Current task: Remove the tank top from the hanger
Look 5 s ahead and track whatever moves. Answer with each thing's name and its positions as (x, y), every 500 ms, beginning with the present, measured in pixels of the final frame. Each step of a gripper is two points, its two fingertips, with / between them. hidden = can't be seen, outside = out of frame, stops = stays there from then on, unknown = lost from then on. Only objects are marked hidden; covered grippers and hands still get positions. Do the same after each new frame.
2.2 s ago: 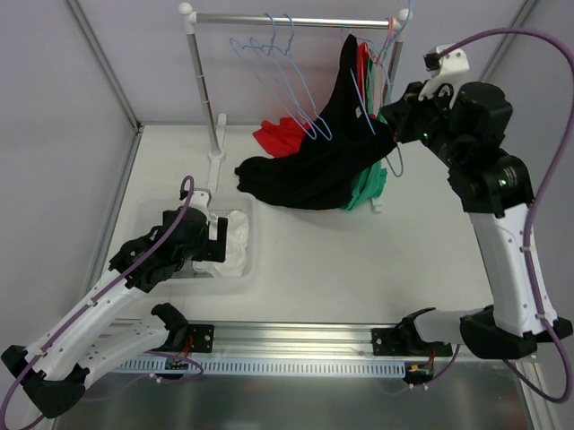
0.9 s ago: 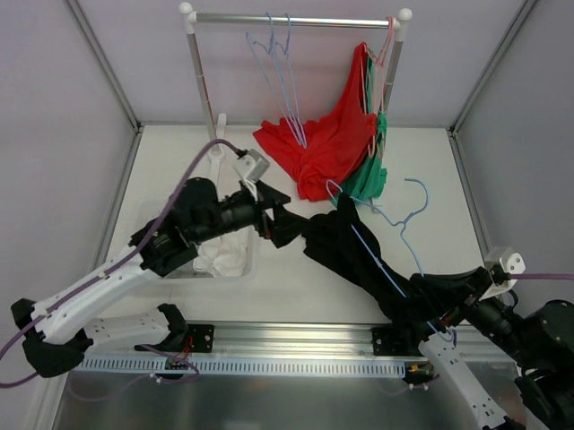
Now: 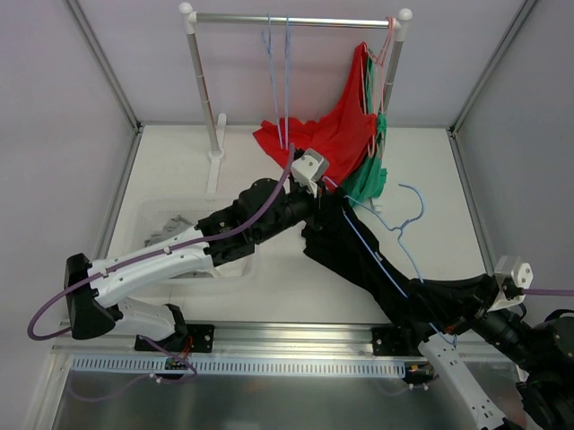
black tank top: (366, 261) (353, 261) (342, 269) (344, 275) (340, 275) stops
light blue wire hanger: (391, 247) (379, 255) (370, 249) (392, 168) (405, 134) (387, 134) (360, 117) (348, 83) (331, 80) (310, 82) (300, 81)
robot's left gripper: (340, 196)/(341, 196) (281, 175)/(282, 175) (281, 189)/(281, 189) (318, 248)/(318, 248) (310, 257)/(311, 257) (279, 229)/(311, 242) (217, 225)/(251, 236) (219, 251)/(248, 270) (218, 251)/(247, 271) (214, 250)/(243, 269) (212, 248)/(241, 266)
robot's right gripper: (413, 280)/(413, 279) (399, 288)/(399, 288) (404, 295)/(404, 295) (399, 217)/(399, 217) (420, 187)/(421, 186) (385, 180)/(385, 180) (366, 122)/(367, 122) (347, 97)/(347, 97) (329, 95)/(329, 95) (305, 98)/(305, 98) (297, 116)/(314, 113)

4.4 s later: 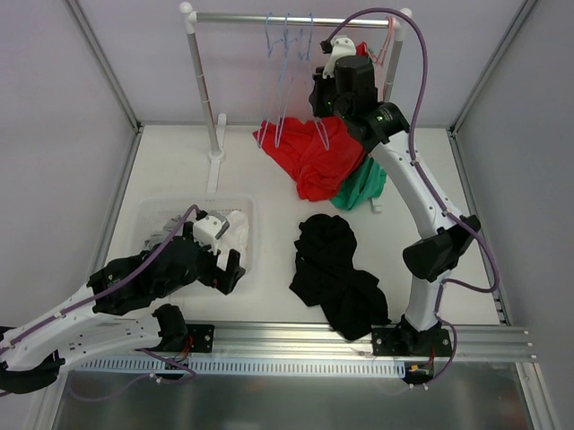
black tank top: (337, 277) (337, 277) (337, 277) (337, 277) (338, 277) (340, 278) (336, 271) (312, 229) (264, 210) (215, 219) (216, 235)
light blue wire hanger: (313, 82) (303, 81) (297, 81) (306, 83) (303, 83) (300, 82) (303, 81) (307, 81) (307, 81) (304, 82) (302, 82)
robot's left gripper: (216, 250)/(244, 270) (212, 248)/(241, 266) (216, 247)/(247, 263) (250, 245)/(280, 261) (309, 256)/(332, 279) (327, 264)/(348, 287) (326, 276)/(327, 277) (309, 217)/(311, 218) (232, 167)/(233, 167) (201, 209)/(203, 209) (208, 228)/(209, 228)
robot's right gripper: (312, 98)/(312, 98) (294, 106)/(309, 103) (320, 122)/(345, 114) (353, 171)/(384, 157) (401, 240)/(437, 225) (398, 268)/(430, 250) (397, 272)/(428, 252) (396, 269)/(427, 249) (396, 268)/(427, 248) (395, 264)/(426, 244) (390, 266)/(419, 245)

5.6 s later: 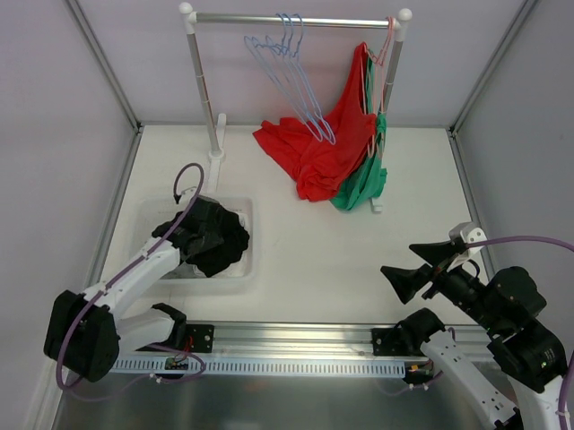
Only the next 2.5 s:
robot's left gripper: (207, 241)/(217, 237) (187, 213)/(219, 202) (128, 203)/(163, 186) (133, 238)/(168, 226) (141, 239)/(176, 229) (142, 239)/(177, 230)
robot's right gripper: (383, 266)/(411, 245) (382, 264)/(410, 244) (410, 226)/(450, 226) (430, 243)/(472, 246) (434, 255)/(476, 258) (431, 255)/(472, 259)

